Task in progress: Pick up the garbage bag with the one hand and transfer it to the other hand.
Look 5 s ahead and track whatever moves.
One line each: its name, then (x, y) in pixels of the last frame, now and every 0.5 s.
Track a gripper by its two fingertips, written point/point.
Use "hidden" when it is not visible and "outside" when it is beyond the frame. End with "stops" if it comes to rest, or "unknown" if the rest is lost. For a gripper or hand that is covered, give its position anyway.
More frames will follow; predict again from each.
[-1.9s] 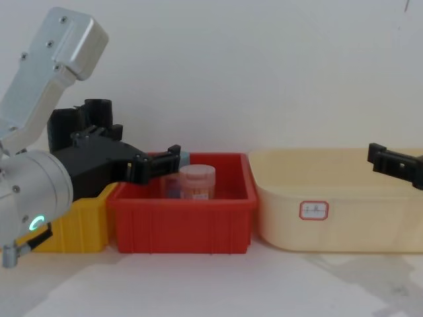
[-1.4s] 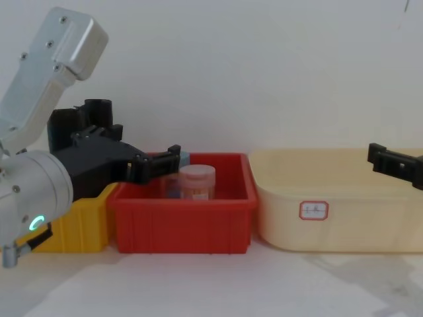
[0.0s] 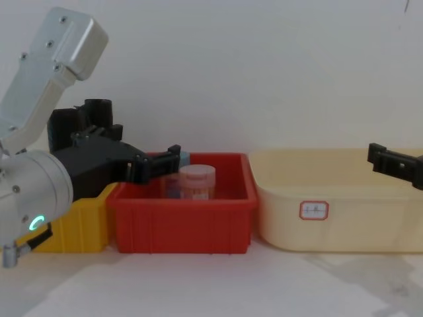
left gripper: (176, 158)/(118, 135) (173, 154)/(114, 132) (142, 144)/(81, 124) (81, 156)/(30, 137) (43, 165)/(0, 147) (52, 166)/(4, 148) (75, 160)/(16, 146) (80, 159)/(20, 146) (82, 158)/(22, 147) (87, 163)/(30, 153) (93, 167)/(37, 159)

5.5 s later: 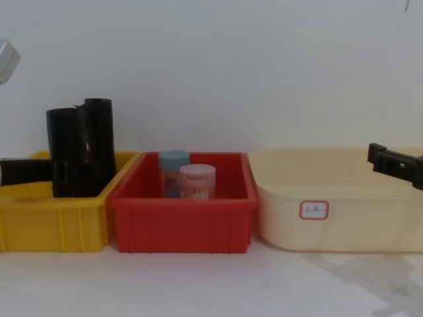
left gripper: (98, 172)/(45, 164) (100, 173)/(51, 165) (103, 175)/(58, 166) (104, 176)/(65, 168) (104, 177)/(73, 170) (102, 177)/(80, 171) (100, 178)/(85, 172) stops
right gripper: (372, 155)/(422, 141) (372, 155)/(422, 141) (372, 155)/(422, 141) (372, 155)/(422, 141) (366, 156)/(417, 142) (336, 157)/(390, 144) (298, 153)/(347, 141) (246, 139)/(280, 134) (217, 144)/(245, 139) (194, 152)/(220, 144) (177, 164)/(201, 155)

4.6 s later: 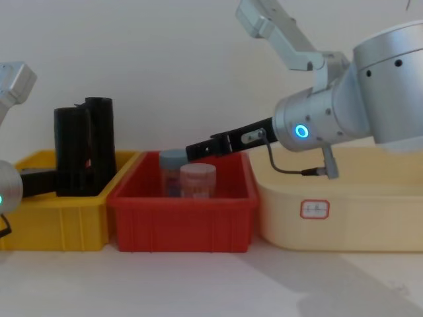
black garbage bag roll: (74, 165) (74, 165) (74, 165) (74, 165) (74, 165) (74, 165) (74, 165) (74, 165) (74, 165) (77, 159) (94, 124)
pink-lidded jar: (198, 195) (198, 195) (198, 195) (198, 195) (201, 192) (223, 169) (273, 123) (328, 120) (375, 174) (394, 196) (394, 196)
red plastic bin: (183, 203) (183, 203) (183, 203) (183, 203) (183, 203) (186, 203) (194, 202) stops
left gripper: (100, 178)/(85, 172) (100, 178)/(85, 172) (100, 178)/(85, 172) (100, 178)/(85, 172) (100, 178)/(85, 172) (100, 178)/(85, 172) (100, 178)/(85, 172) (100, 178)/(85, 172) (100, 178)/(85, 172) (103, 171)/(88, 165) (120, 134)/(107, 134)
right gripper: (189, 153)/(215, 145) (174, 166)/(198, 157) (171, 179)/(194, 169) (174, 183)/(191, 174) (180, 180)/(191, 172) (201, 156)/(212, 152) (248, 111)/(262, 110) (307, 82)/(323, 81) (366, 69)/(386, 68) (406, 64)/(418, 63) (419, 61)/(422, 61)

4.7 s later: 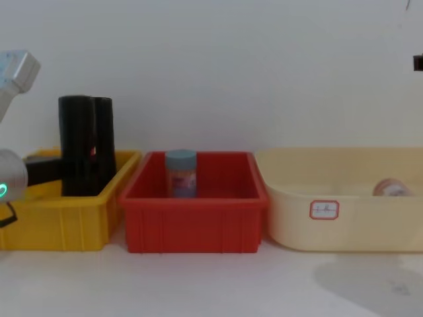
black garbage bag roll: (79, 155) (105, 103) (135, 59) (181, 33) (221, 21) (238, 16) (242, 15) stops
left gripper: (105, 166)/(90, 161) (129, 113)/(118, 116) (159, 67)/(152, 76) (204, 39)/(199, 50) (245, 24)/(242, 37) (261, 17)/(259, 31) (265, 16)/(264, 30) stops
right gripper: (416, 63)/(422, 63) (420, 60)/(422, 59) (414, 47)/(422, 48) (386, 24)/(410, 28) (359, 9)/(388, 14) (351, 0)/(380, 1) outside outside outside outside outside

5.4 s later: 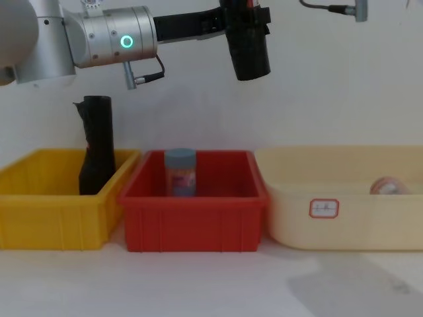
black garbage bag roll: (244, 15) (244, 15) (244, 15) (243, 14) (243, 14) (243, 14) (243, 14) (245, 13) (268, 8) (322, 9) (349, 160)
left gripper: (267, 15)/(266, 29) (267, 15)/(266, 29) (267, 15)/(266, 29) (267, 15)/(265, 30) (267, 15)/(264, 30) (267, 15)/(264, 30) (267, 15)/(264, 30) (273, 13)/(256, 27) (276, 12)/(246, 25) stops
right gripper: outside outside outside outside outside outside outside outside outside (301, 0)/(317, 0) (323, 8)/(354, 5)

